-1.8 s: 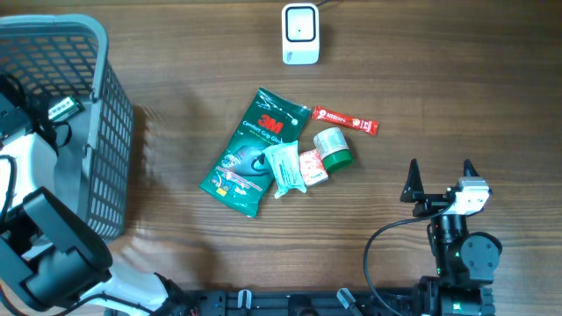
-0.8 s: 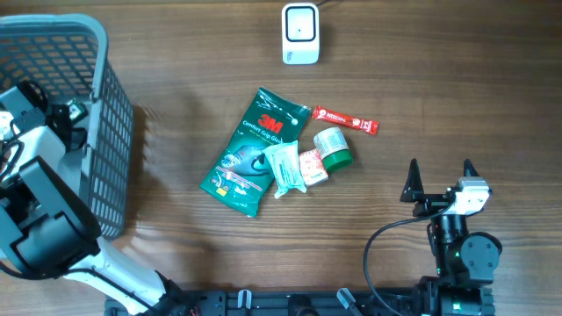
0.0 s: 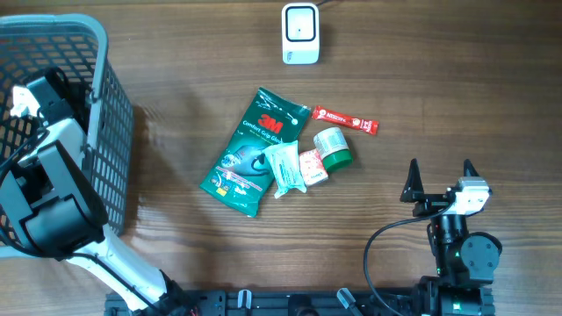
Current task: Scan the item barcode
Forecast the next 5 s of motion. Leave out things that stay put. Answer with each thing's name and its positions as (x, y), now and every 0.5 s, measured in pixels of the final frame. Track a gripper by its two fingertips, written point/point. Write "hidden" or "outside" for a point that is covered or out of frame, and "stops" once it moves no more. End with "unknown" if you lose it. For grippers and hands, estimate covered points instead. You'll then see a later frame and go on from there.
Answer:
small green and white box: hidden hidden (74, 136) (72, 136) (72, 136) (74, 138) (75, 139) hidden (54, 95) (131, 76) (243, 97)
robot's left gripper: (68, 94)/(68, 94) (75, 110)/(75, 110) (63, 133)/(66, 90) (79, 152)/(56, 113) (83, 153)/(59, 120) (81, 146)/(76, 138) (36, 130)/(13, 94) (90, 145)/(72, 107) (83, 129)/(80, 123) (50, 69)/(47, 61) (297, 118)/(302, 113)

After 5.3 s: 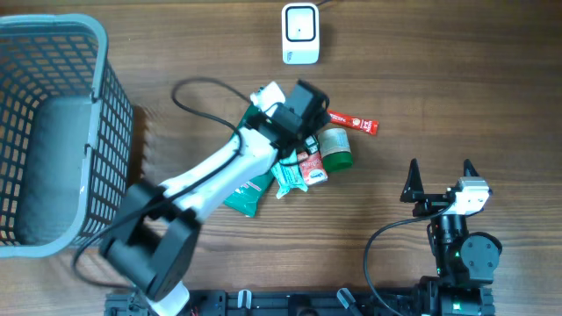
jar with green lid: (335, 149) (335, 149) (335, 149) (335, 149) (335, 149) (335, 149) (335, 150) (336, 152) (340, 164) (322, 174) (317, 175)
robot's left gripper: (288, 134)/(321, 109) outside outside outside (25, 240)/(87, 232) (119, 176)/(167, 170) (146, 180)/(187, 173) (154, 195)/(194, 186) (159, 207)/(198, 196) stops
robot's right gripper: (414, 160)/(463, 160) (414, 160)/(463, 160) (414, 160)/(463, 160) (414, 160)/(463, 160) (392, 169)/(424, 155) (376, 129)/(413, 132) (325, 148)/(362, 147) (322, 150)/(354, 152) (323, 159)/(348, 161) (300, 172)/(324, 190) (297, 173)/(319, 190)

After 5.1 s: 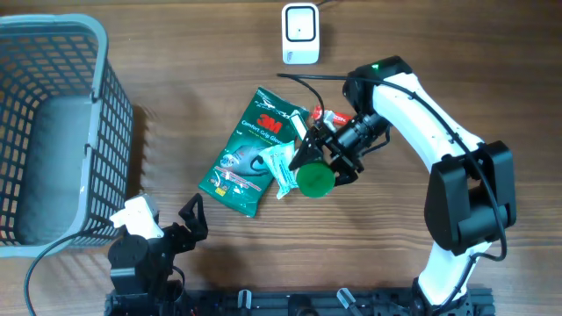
jar with green lid: (316, 175) (325, 164) (334, 154) (314, 150) (291, 104) (293, 76) (300, 34) (320, 30) (444, 86) (559, 135) (560, 140)
robot's right gripper: (293, 170)/(313, 187) (315, 139)/(327, 153) (316, 142)/(332, 168) (304, 138)/(321, 160) (281, 108)/(280, 108) (274, 89)/(278, 85) (295, 25)/(318, 20) (291, 25)/(314, 23) (492, 58)/(515, 74) outside (344, 51)/(385, 57)

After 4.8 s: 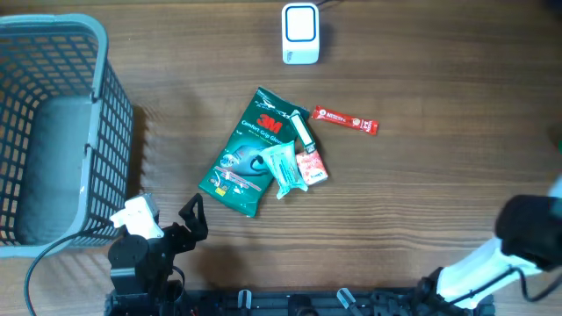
small green and white box: (304, 132) (304, 132) (308, 133) hidden hidden (353, 116) (353, 116) (354, 118) (371, 127) (369, 136) (362, 138)
red Nescafe stick sachet: (345, 120) (345, 120) hidden hidden hidden (354, 120) (354, 121) (354, 123) (364, 129) (371, 132) (381, 143)
robot's right gripper: outside (287, 126)/(321, 112) (302, 137)/(315, 131) (336, 110)/(359, 100) (342, 116)/(342, 116) (342, 96)/(369, 101) (346, 106)/(354, 107) (350, 114)/(358, 115) (379, 120)/(385, 123) (364, 134)/(372, 141) (353, 117)/(372, 138)

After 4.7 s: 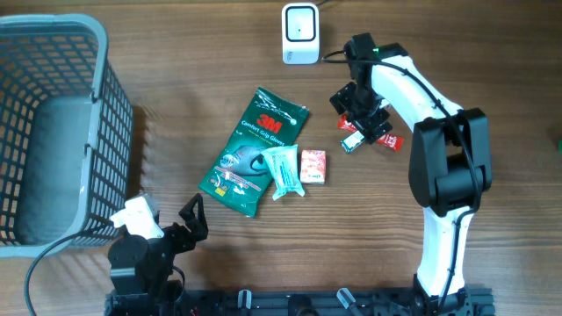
small green and white box: (360, 138) (363, 139) (349, 143) (333, 125) (318, 72) (304, 19) (462, 67) (545, 121) stops
red Nescafe stick sachet: (371, 133) (387, 149) (391, 153) (391, 153) (391, 153) (391, 153) (391, 153) (391, 153) (391, 154) (373, 150) (326, 137)
robot's right gripper: (342, 113)/(368, 141) (365, 120)/(381, 137) (358, 149)/(360, 151) (334, 106)/(335, 109) outside (316, 3)/(318, 4) (552, 85)/(554, 88) (458, 26)/(484, 44) (381, 151)/(410, 141) (386, 166)/(386, 166) (332, 131)/(332, 132)

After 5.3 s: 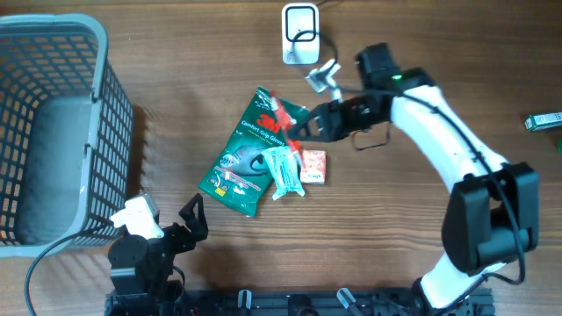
red Nescafe stick sachet: (287, 128) (262, 142) (280, 95) (318, 43) (401, 63) (495, 101) (524, 107) stops
light teal wipes packet: (284, 171) (284, 171) (284, 171) (284, 171) (284, 171) (284, 171) (284, 171) (284, 171) (287, 172) (292, 174) (273, 178)
robot's right gripper: (290, 134)/(290, 134) (257, 148)/(256, 148) (265, 98)/(265, 98) (331, 51)/(331, 51) (315, 18)/(315, 19) (505, 87)/(505, 87) (498, 40)/(524, 75) (278, 147)/(317, 143) (266, 184)/(292, 167) (280, 172)/(295, 164) (255, 155)/(255, 155)

